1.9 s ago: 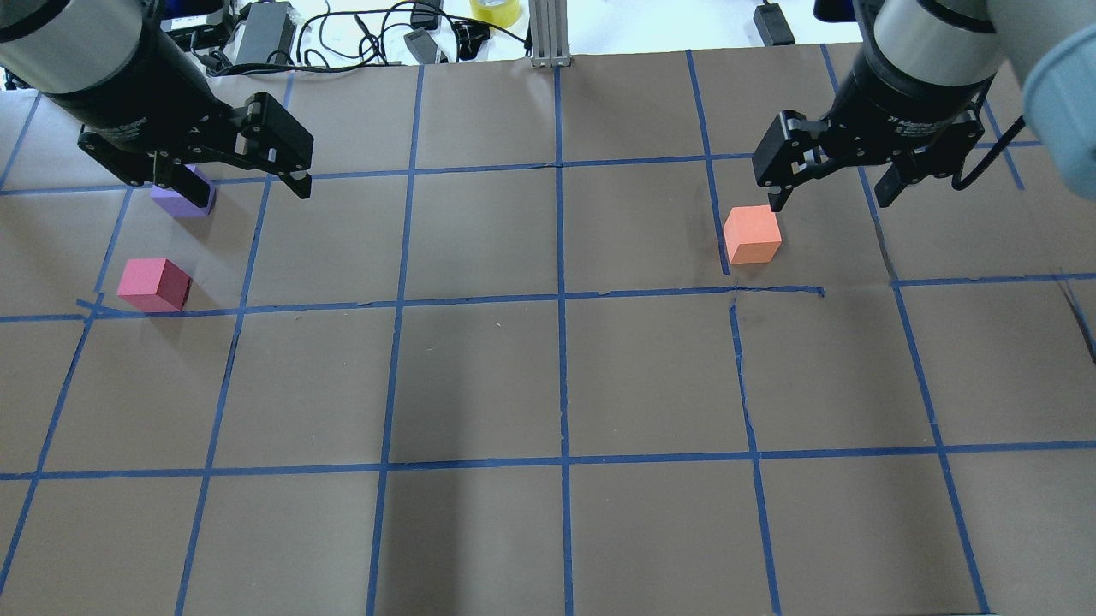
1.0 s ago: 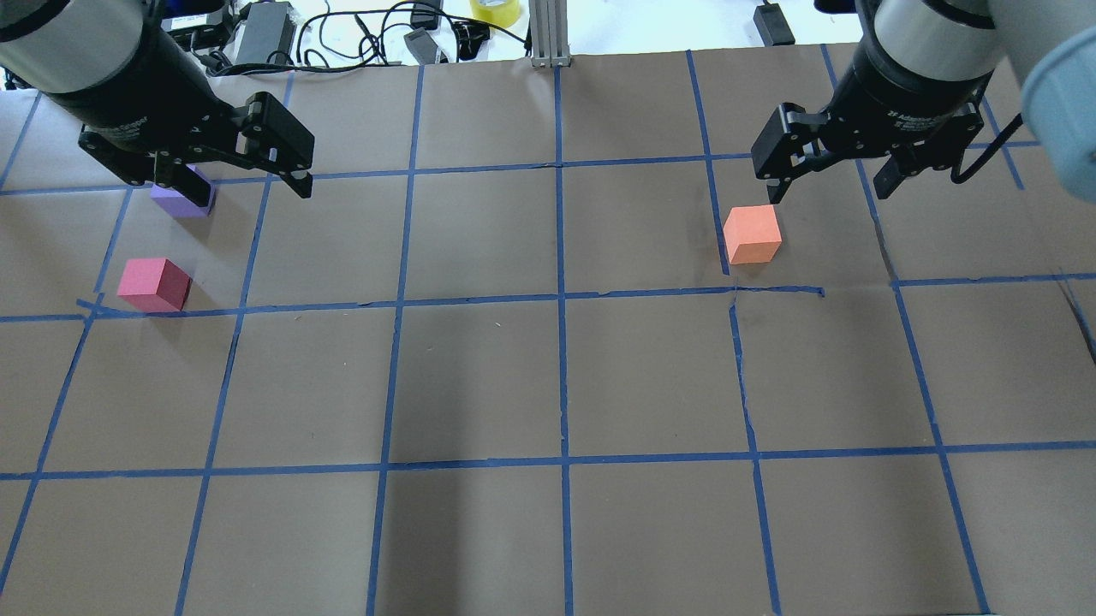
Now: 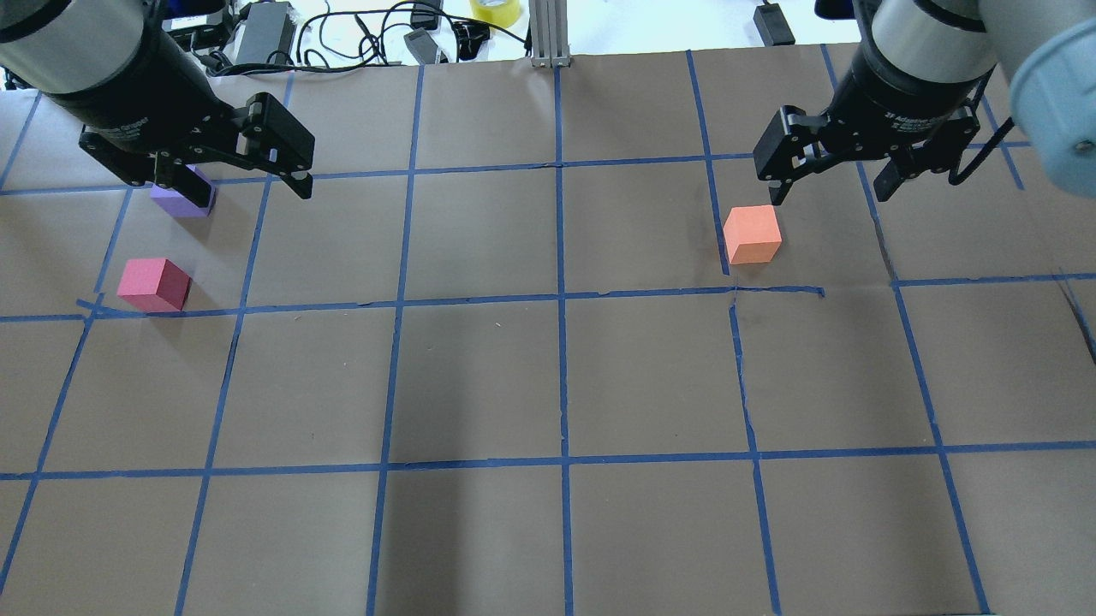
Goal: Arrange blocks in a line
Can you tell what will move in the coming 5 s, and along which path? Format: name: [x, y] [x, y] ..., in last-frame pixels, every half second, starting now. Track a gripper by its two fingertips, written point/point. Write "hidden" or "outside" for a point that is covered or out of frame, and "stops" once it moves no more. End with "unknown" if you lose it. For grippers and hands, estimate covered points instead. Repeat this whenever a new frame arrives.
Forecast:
orange block: [752, 234] [752, 234] [752, 234] [752, 234] [752, 234] [752, 234] [747, 230] [702, 209] [620, 204] [554, 225] [539, 235]
robot's right gripper: [778, 195]/[874, 192] [774, 208]/[865, 205] [749, 191]/[823, 190] [726, 203]/[789, 202] [721, 221]/[781, 220] [722, 228]/[779, 227] [731, 229]/[767, 228] [685, 198]/[722, 198] [597, 199]/[634, 197] [533, 221]/[568, 218] [524, 233]/[558, 232]

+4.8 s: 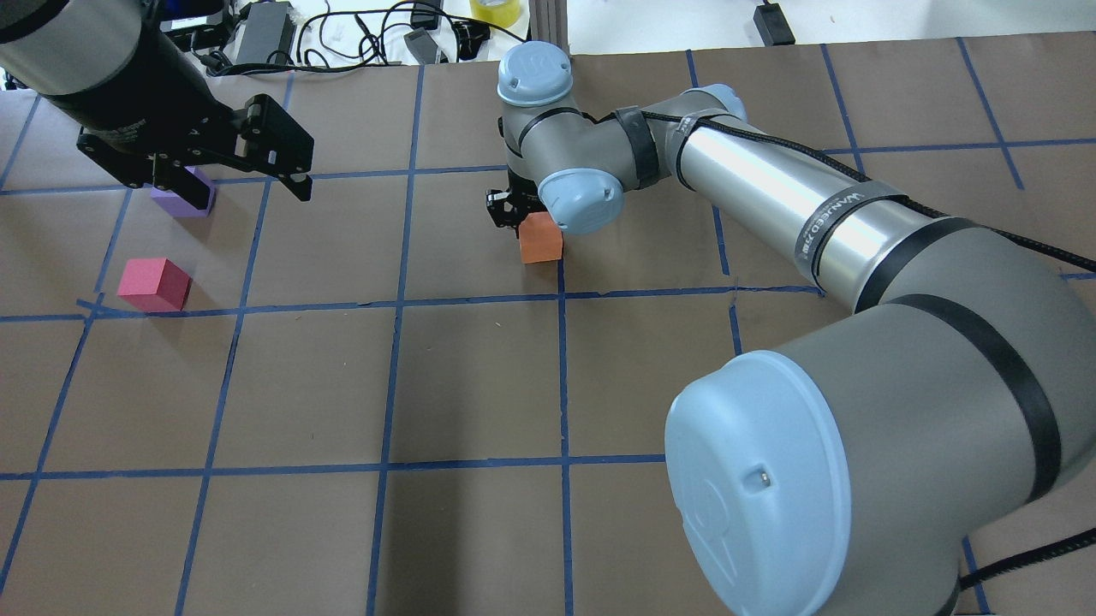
robot's left gripper: [211, 201]/[304, 191] [210, 201]/[303, 192] [210, 201]/[304, 192] [211, 201]/[304, 191] [210, 201]/[303, 191] [210, 201]/[303, 191] [209, 201]/[302, 192] [210, 201]/[302, 192] [224, 201]/[314, 190] [263, 191]/[346, 181] [402, 176]/[472, 167]
robot's right gripper: [524, 231]/[558, 229] [522, 234]/[557, 234] [509, 222]/[566, 224] [530, 195]/[594, 198] [591, 175]/[670, 181] [674, 207]/[756, 211] [752, 189]/[838, 191] [766, 180]/[858, 182] [773, 181]/[869, 182] [779, 195]/[875, 195] [776, 195]/[873, 195]

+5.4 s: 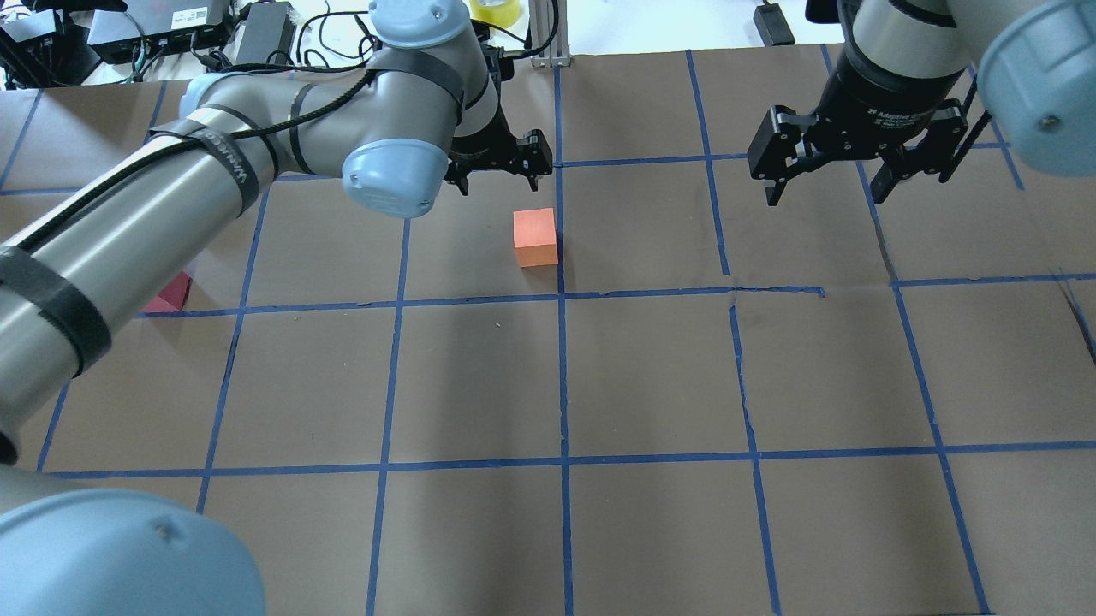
orange block: [536, 238] [536, 238] [536, 238] [536, 238] [537, 238] [536, 231] [432, 205] [290, 194] [162, 207] [136, 210] [147, 211]
robot's left gripper: [468, 186]/[531, 181] [499, 207]/[559, 202] [504, 225]/[563, 219] [505, 234]/[562, 229] [512, 242]/[563, 236] [521, 236]/[555, 232] [431, 194]/[466, 188] [266, 197]/[302, 191] [136, 214]/[174, 210] [121, 214]/[157, 211] [133, 217]/[166, 216]
robot's right gripper: [775, 196]/[871, 195] [775, 202]/[869, 195] [774, 207]/[868, 204] [769, 213]/[863, 216] [764, 214]/[857, 217] [766, 213]/[860, 216] stops

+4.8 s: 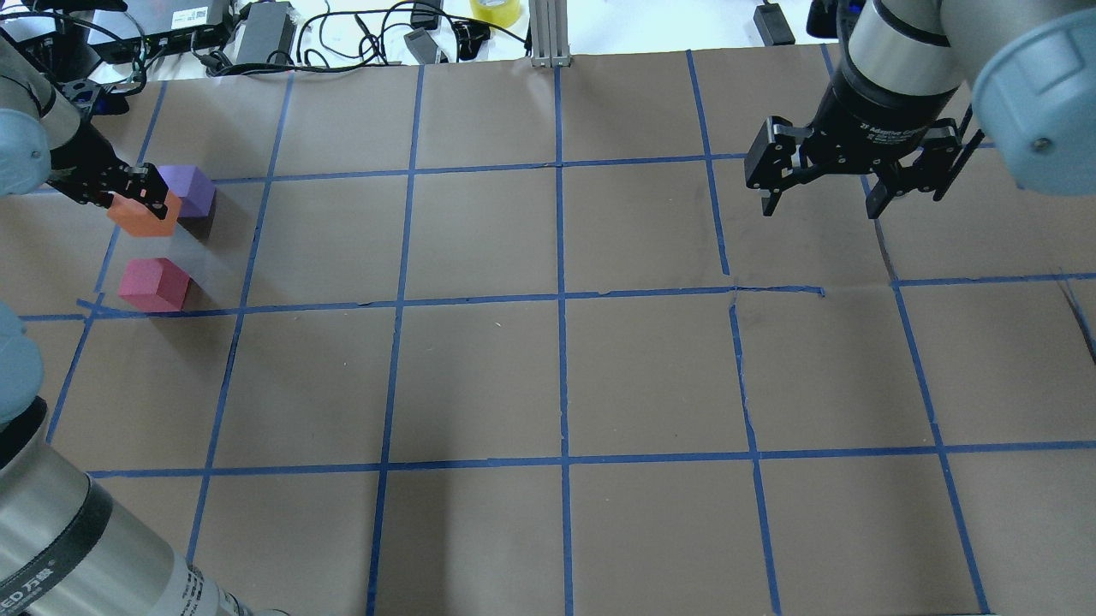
orange block: [146, 210] [150, 212] [159, 214] [161, 224] [167, 232] stops
robot's left gripper: [130, 214]/[163, 214] [136, 216]/[169, 216] [145, 220]/[176, 220] [147, 229]/[177, 228] [153, 236]/[183, 235] [158, 241]/[188, 240] [139, 239]/[191, 238] [104, 229]/[161, 227] [17, 231]/[91, 225] [64, 197]/[157, 181] [194, 158]/[292, 151]

